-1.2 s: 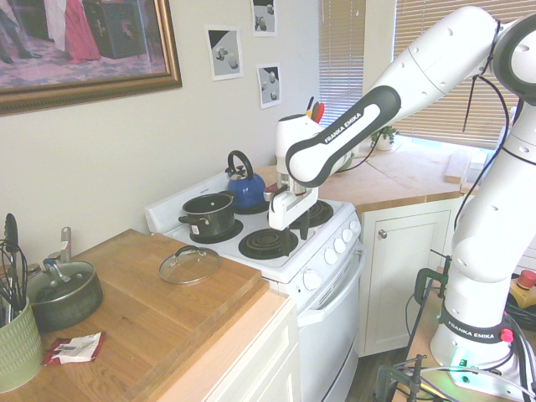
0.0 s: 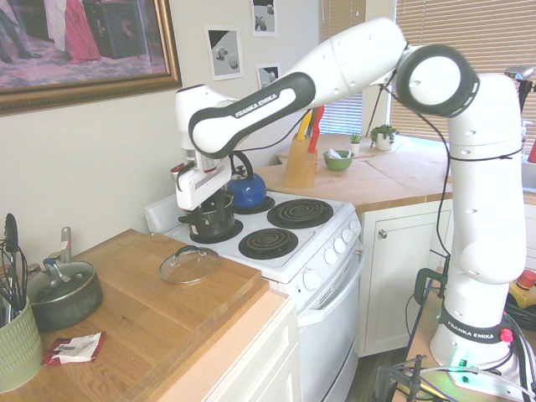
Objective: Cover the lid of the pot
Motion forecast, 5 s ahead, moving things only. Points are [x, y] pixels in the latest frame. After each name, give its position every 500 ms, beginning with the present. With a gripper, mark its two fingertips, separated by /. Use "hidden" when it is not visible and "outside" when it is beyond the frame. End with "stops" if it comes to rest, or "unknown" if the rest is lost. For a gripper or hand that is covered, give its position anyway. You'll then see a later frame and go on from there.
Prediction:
glass pot lid: [190, 265] [190, 265] [190, 265] [190, 265] [190, 265] [192, 263] [196, 260] [200, 259] [194, 240] [194, 207] [200, 194]
robot gripper: [206, 240]/[223, 222] [185, 245]/[198, 225] [176, 260]/[184, 240] [177, 260]/[185, 242] [182, 261]/[188, 244] [186, 260]/[190, 248] [191, 256]/[193, 249] [196, 253]/[200, 247] [189, 233]/[194, 229] [188, 199]/[196, 196] [193, 186]/[201, 184]

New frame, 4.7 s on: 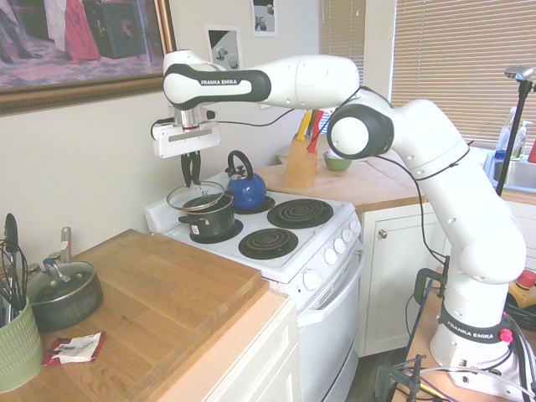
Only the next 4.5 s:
glass pot lid: [195, 195] [202, 194] [208, 192] [210, 193] [208, 196] [207, 197] [206, 198] [204, 199] [203, 202] [207, 199]
robot gripper: [188, 187]/[197, 184] [196, 186]/[203, 184] [203, 185]/[209, 184] [205, 186]/[210, 185] [203, 188]/[208, 187] [202, 189]/[207, 188] [200, 190]/[205, 190] [199, 191]/[204, 191] [201, 195]/[205, 195] [203, 190]/[208, 190]

